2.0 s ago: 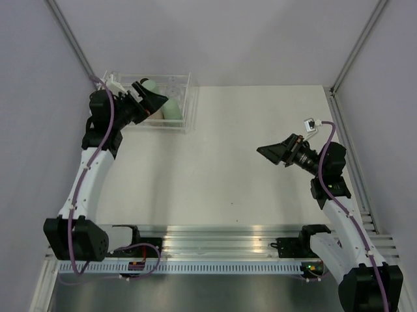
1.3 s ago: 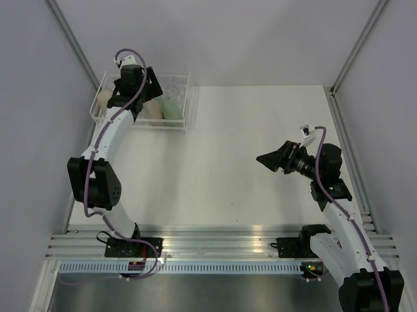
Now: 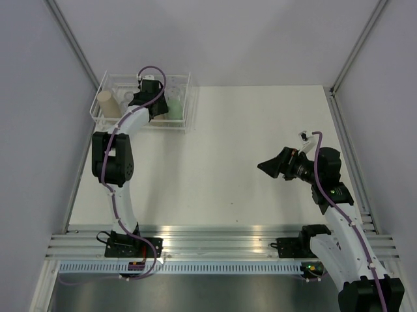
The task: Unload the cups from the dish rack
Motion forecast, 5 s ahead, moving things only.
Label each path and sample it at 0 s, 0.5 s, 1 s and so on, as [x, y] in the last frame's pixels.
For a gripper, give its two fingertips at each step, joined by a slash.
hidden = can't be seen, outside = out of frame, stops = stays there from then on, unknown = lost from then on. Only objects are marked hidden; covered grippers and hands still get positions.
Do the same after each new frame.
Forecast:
short beige cup: [153, 110] [154, 109] [165, 95] [187, 134] [198, 159] [204, 170] [207, 172] [207, 173] [209, 174] [233, 162] [276, 142]
robot's left gripper: [147, 113]/[162, 110] [145, 111]/[161, 107] [149, 94]/[165, 88] [194, 140]/[196, 137] [200, 158]/[195, 153] [206, 172]/[203, 164] [212, 178]/[209, 167] [214, 177]/[212, 165] [217, 174]/[214, 160] [204, 166]/[201, 151] [201, 168]/[202, 161]
robot's right gripper: [259, 165]/[271, 165] [259, 165]/[271, 165] [258, 157]/[269, 156] [246, 163]/[252, 159] [226, 166]/[230, 160] [214, 164]/[217, 160] [215, 165]/[217, 164] [220, 167]/[222, 166] [219, 172]/[219, 172] [243, 162]/[243, 162] [293, 148]/[293, 148]

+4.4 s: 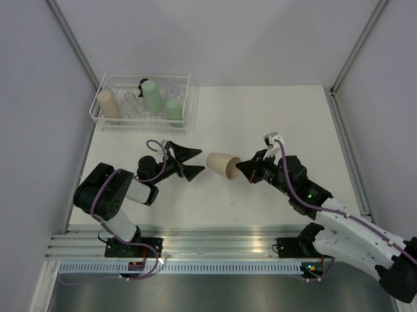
short beige cup: [223, 165] [274, 148] [285, 118] [289, 121] [293, 126] stops
robot's left gripper: [205, 166]/[202, 151] [202, 168]/[203, 159] [187, 170]/[197, 170] [175, 174]/[189, 175] [171, 176]/[185, 176] [170, 175]/[185, 176] [162, 129]/[181, 124] [158, 111]/[178, 104] [162, 110]/[181, 104] [156, 112]/[174, 107] [159, 112]/[174, 108]
robot's right gripper: [238, 164]/[238, 164] [285, 150]/[285, 150] [297, 120]/[297, 120] [305, 124]/[305, 124] [304, 127]/[304, 128] [294, 121]/[314, 129] [257, 131]/[278, 133] [222, 201]/[241, 194] [222, 205]/[241, 198] stops

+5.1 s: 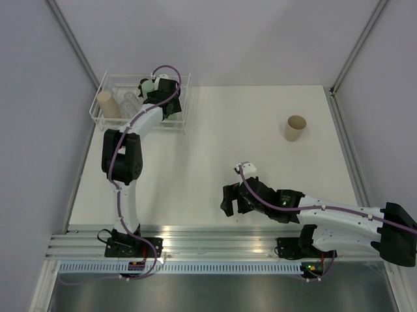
short green cup: [170, 110] [169, 103] [181, 128] [192, 170] [196, 179] [208, 181] [220, 182] [213, 189] [197, 198] [195, 201] [195, 201]
robot's left gripper: [158, 112]/[174, 109] [153, 100]/[169, 95] [177, 120]/[187, 114] [194, 169]/[193, 161] [195, 181]/[191, 172] [197, 182]/[194, 173] [189, 178]/[191, 169] [166, 166]/[179, 161] [151, 171]/[168, 166] [151, 172]/[168, 168] [150, 174]/[167, 170]
robot's right gripper: [222, 206]/[241, 199] [223, 191]/[244, 184] [235, 168]/[257, 164] [212, 179]/[229, 168] [203, 181]/[216, 171] [198, 179]/[199, 179] [225, 180]/[226, 179] [225, 188]/[226, 187] [205, 193]/[206, 192] [200, 200]/[207, 192] [209, 164]/[230, 151]

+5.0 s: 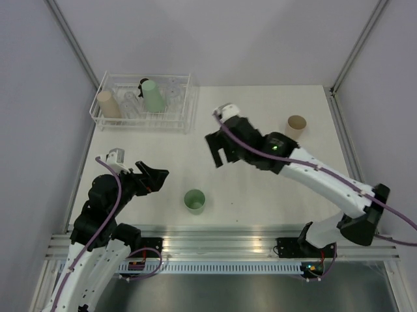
short beige cup: [295, 128] [295, 128] [295, 128] [294, 128] [278, 143] [244, 174] hidden hidden hidden [216, 208] [216, 208]
robot's left gripper: [150, 174]/[167, 170] [150, 174]/[167, 171] [150, 175]/[167, 172] [149, 177]/[165, 174] [149, 178]/[165, 176] [151, 177]/[168, 173] [152, 174]/[169, 170] [151, 173]/[168, 170] [152, 171]/[169, 166] [151, 111]/[171, 101] [153, 91]/[172, 84]
robot's right gripper: [215, 155]/[238, 144] [290, 116]/[313, 121] [281, 114]/[301, 118] [279, 122]/[293, 125] [277, 129]/[277, 129] [236, 181]/[236, 181] [213, 216]/[213, 216] [205, 225]/[214, 211] [209, 208]/[224, 188] [237, 182]/[263, 171] [248, 186]/[273, 179]

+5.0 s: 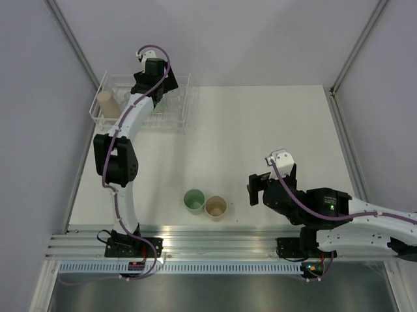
clear faceted cup: [174, 97] [174, 97] [174, 97] [172, 94] [169, 93] [190, 150] [194, 161] [195, 167] [198, 172] [238, 163] [247, 196]
robot's left gripper: [152, 91]/[172, 83] [163, 95]/[182, 90] [166, 97]/[181, 93] [165, 98]/[180, 94] [144, 74]/[161, 66] [193, 148]/[193, 139] [197, 161]/[191, 150] [202, 166]/[197, 156] [206, 167]/[199, 155] [204, 165]/[201, 151] [204, 156]/[202, 145]
robot's right gripper: [248, 185]/[273, 178] [246, 191]/[271, 183] [245, 193]/[269, 186] [242, 194]/[266, 186] [239, 186]/[263, 179] [234, 171]/[257, 166] [211, 177]/[226, 163] [195, 171]/[207, 158] [204, 164]/[204, 164] [249, 158]/[249, 158] [255, 198]/[256, 198]

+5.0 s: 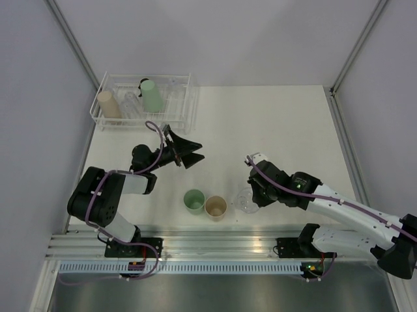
clear faceted cup: [248, 200] [246, 207] [243, 212] [239, 215] stops
tall green cup: [151, 96] [151, 96] hidden hidden [151, 96] hidden hidden hidden [178, 103] [209, 130] [214, 149]
robot's left gripper: [204, 155]/[202, 145] [186, 134]/[199, 129] [172, 137]/[189, 130] [161, 112]/[180, 103] [150, 108]/[169, 101] [145, 100]/[163, 94] [141, 98]/[158, 93] [144, 100]/[158, 97] [166, 98]/[183, 95] [205, 131]/[212, 125] [214, 150]/[212, 142]
robot's right gripper: [255, 199]/[256, 199] [254, 208]/[254, 207] [240, 212]/[252, 205] [241, 191]/[264, 183] [248, 194]/[270, 186] [250, 194]/[272, 186] [250, 195]/[272, 187] [247, 194]/[270, 186] [244, 187]/[267, 181] [242, 171]/[263, 166] [233, 169]/[251, 160]

